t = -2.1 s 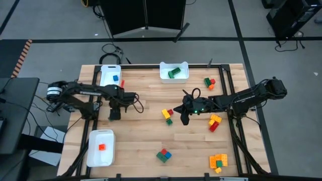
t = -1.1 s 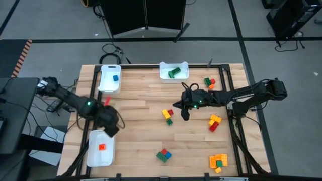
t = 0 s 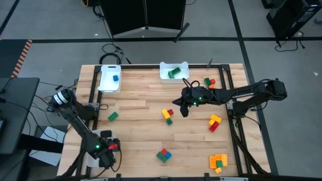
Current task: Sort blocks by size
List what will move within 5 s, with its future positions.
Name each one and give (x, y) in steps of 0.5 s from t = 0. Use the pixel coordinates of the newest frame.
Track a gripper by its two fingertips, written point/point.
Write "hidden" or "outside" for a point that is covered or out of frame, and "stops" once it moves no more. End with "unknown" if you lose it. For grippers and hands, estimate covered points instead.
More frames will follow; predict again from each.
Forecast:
robot's left gripper: (109, 146)/(109, 152) (108, 144)/(108, 153) (104, 138)/(105, 148) (122, 115)/(125, 125) (131, 109)/(135, 118) (144, 101)/(146, 110) (139, 95)/(141, 104) (136, 93)/(138, 102) (135, 90)/(139, 98) stops
robot's right gripper: (172, 102)/(173, 102) (172, 102)/(172, 102) (172, 102)/(172, 101) (172, 100)/(172, 100) (178, 96)/(178, 96) (191, 81)/(191, 81) (210, 80)/(211, 80) (210, 76)/(211, 76) (208, 73)/(210, 73) (210, 89)/(217, 87) (208, 88)/(214, 84)

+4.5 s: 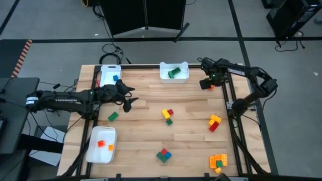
robot's left gripper: (135, 90)/(139, 98) (135, 90)/(139, 98) (135, 90)/(139, 98) (136, 88)/(140, 96) (136, 88)/(140, 96) (136, 88)/(140, 96) (137, 89)/(140, 97) (137, 88)/(140, 97) (143, 87)/(145, 97) (158, 86)/(161, 96) (165, 86)/(167, 97)
robot's right gripper: (210, 89)/(217, 87) (208, 88)/(214, 84) (208, 89)/(213, 87) (210, 90)/(214, 88) (209, 88)/(213, 86) (200, 88)/(204, 87) (193, 93)/(197, 92) (174, 91)/(178, 91) (167, 90)/(169, 89) (164, 93)/(165, 92) (161, 94)/(162, 93)

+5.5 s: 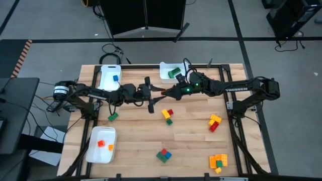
small bright orange block: (164, 92) (164, 92) (163, 91) (162, 91) (148, 92) (135, 95) (129, 99) hidden hidden hidden hidden
robot's left gripper: (165, 90)/(166, 96) (165, 91)/(166, 95) (165, 91)/(166, 95) (163, 89)/(163, 93) (149, 90)/(150, 94) (135, 93)/(136, 96) (122, 104)/(124, 107) (112, 114)/(115, 115) (106, 132)/(109, 135) (102, 139)/(103, 142) (107, 139)/(106, 143)
robot's right gripper: (161, 93)/(162, 92) (161, 92)/(162, 91) (161, 93)/(162, 92) (163, 94)/(163, 92) (170, 96)/(173, 92) (188, 100)/(192, 93) (191, 103)/(195, 95) (191, 103)/(195, 95) (191, 101)/(195, 94) (187, 99)/(192, 92) (187, 99)/(192, 92)

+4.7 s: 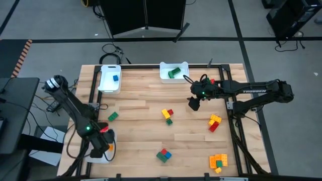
robot's left gripper: (104, 142)/(104, 146) (107, 140)/(107, 144) (108, 140)/(107, 146) (104, 142)/(104, 150) (103, 141)/(103, 149) (117, 133)/(118, 142) (132, 117)/(136, 124) (142, 103)/(146, 110) (150, 103)/(151, 110) (144, 94)/(145, 101) (149, 91)/(148, 99)
robot's right gripper: (187, 99)/(192, 92) (187, 99)/(192, 92) (186, 98)/(190, 90) (183, 98)/(188, 91) (183, 98)/(187, 90) (183, 98)/(187, 91) (184, 102)/(188, 96) (194, 105)/(200, 101) (198, 107)/(204, 104) (200, 107)/(207, 106) (199, 105)/(207, 104)

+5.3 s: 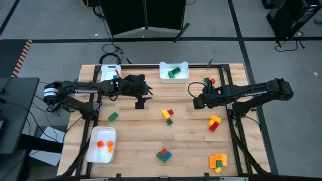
small yellow block: (165, 112) (165, 112) (165, 112) (165, 112) (165, 112) (165, 112) (165, 112) (164, 112) (162, 110) (154, 95) (145, 79)
robot's left gripper: (153, 90)/(152, 98) (152, 87)/(153, 96) (153, 85)/(157, 95) (163, 98)/(160, 108) (167, 103)/(162, 111) (167, 107)/(161, 114) (166, 110)/(160, 116) (165, 111)/(162, 115) (163, 109)/(160, 112) (156, 95)/(155, 99) (134, 75)/(135, 79)

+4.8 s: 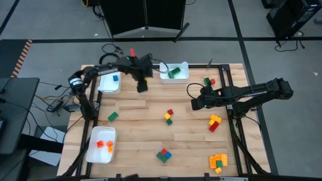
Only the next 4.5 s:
small yellow block: (145, 79) hidden hidden (112, 73) (112, 75) (112, 74) hidden hidden hidden (115, 72)
robot's left gripper: (143, 80)/(144, 84) (117, 71)/(120, 74) (110, 72)/(114, 73) (111, 76)/(114, 78) (110, 76)/(115, 79) (109, 74)/(115, 77) (108, 74)/(114, 77) (110, 68)/(116, 72) (131, 75)/(134, 82) (137, 98)/(137, 105)

